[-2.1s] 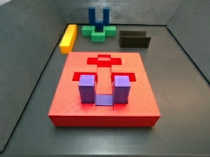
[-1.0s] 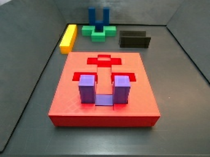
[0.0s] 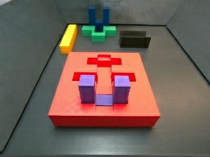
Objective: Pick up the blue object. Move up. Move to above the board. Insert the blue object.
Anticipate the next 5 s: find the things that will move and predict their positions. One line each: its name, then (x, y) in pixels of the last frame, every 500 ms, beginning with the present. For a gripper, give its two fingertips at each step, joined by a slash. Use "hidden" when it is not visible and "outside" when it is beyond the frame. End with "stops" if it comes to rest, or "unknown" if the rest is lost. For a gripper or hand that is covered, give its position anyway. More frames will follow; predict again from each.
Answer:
blue U-shaped block: (99, 19) (99, 19) (100, 19) (100, 18) (101, 18) (100, 18) (101, 18) (101, 11) (100, 0) hidden hidden
gripper: outside (120, 5)/(103, 4) (117, 9)/(101, 8) (116, 15)/(100, 13) (112, 15)/(105, 14) (111, 15)/(103, 14) (112, 16)/(104, 15) (112, 6)/(104, 6) outside outside outside

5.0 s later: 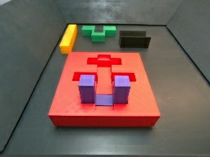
blue U-shaped block: hidden hidden hidden (104, 0) (113, 1) (115, 3) (109, 21) (105, 31) (104, 37) (101, 44) (104, 44)
gripper: outside outside outside outside outside outside (131, 13)/(115, 14) (125, 27)/(110, 27) (124, 31)/(110, 31) (122, 39)/(108, 39) (124, 39)/(110, 39)

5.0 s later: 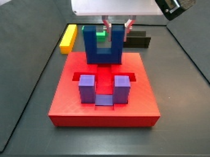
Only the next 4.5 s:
blue U-shaped block: (104, 44) (104, 44) (107, 46) (106, 46) (105, 46) (105, 46) (105, 46) (104, 49) (104, 55) (104, 59)
gripper: (124, 39)/(110, 39) (124, 39)/(110, 39) (127, 40)/(113, 40) (126, 41)/(112, 41) (125, 41)/(111, 41) (126, 41)/(112, 41) (125, 41)/(111, 41) (123, 42)/(109, 42) (122, 51)/(109, 51) (122, 55)/(109, 55)

